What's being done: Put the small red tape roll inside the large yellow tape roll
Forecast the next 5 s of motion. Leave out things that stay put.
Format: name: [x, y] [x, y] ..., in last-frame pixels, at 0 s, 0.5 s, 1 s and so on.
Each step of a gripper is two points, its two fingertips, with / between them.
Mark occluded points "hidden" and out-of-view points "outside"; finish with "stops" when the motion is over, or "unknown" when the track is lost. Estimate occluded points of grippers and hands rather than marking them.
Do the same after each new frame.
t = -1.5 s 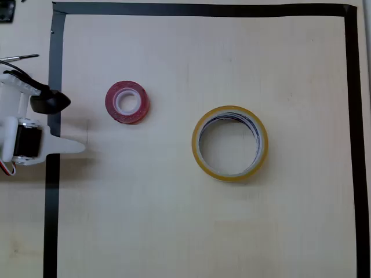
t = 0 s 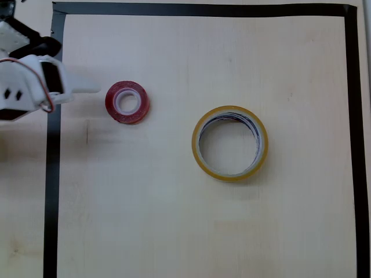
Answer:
small red tape roll: [127, 103] [127, 103] [127, 103] [127, 103] [119, 102] [118, 98] [194, 104] [225, 142] [223, 149] [225, 140] [225, 140]
gripper: [74, 98]/[95, 92] [102, 95]/[123, 89] [108, 95]/[126, 90] [99, 101]/[119, 97] [92, 106]/[111, 105] [94, 104]/[102, 103] [173, 102]/[182, 102] [205, 139]/[214, 141] [208, 124]/[226, 127] [192, 99]/[210, 100] [95, 88]/[105, 88]

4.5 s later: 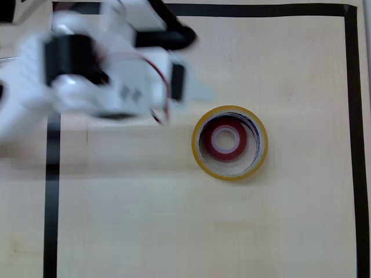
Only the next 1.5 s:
gripper: [192, 99]/[210, 100] [95, 88]/[105, 88] [72, 120]/[72, 120] [77, 126]/[77, 126]

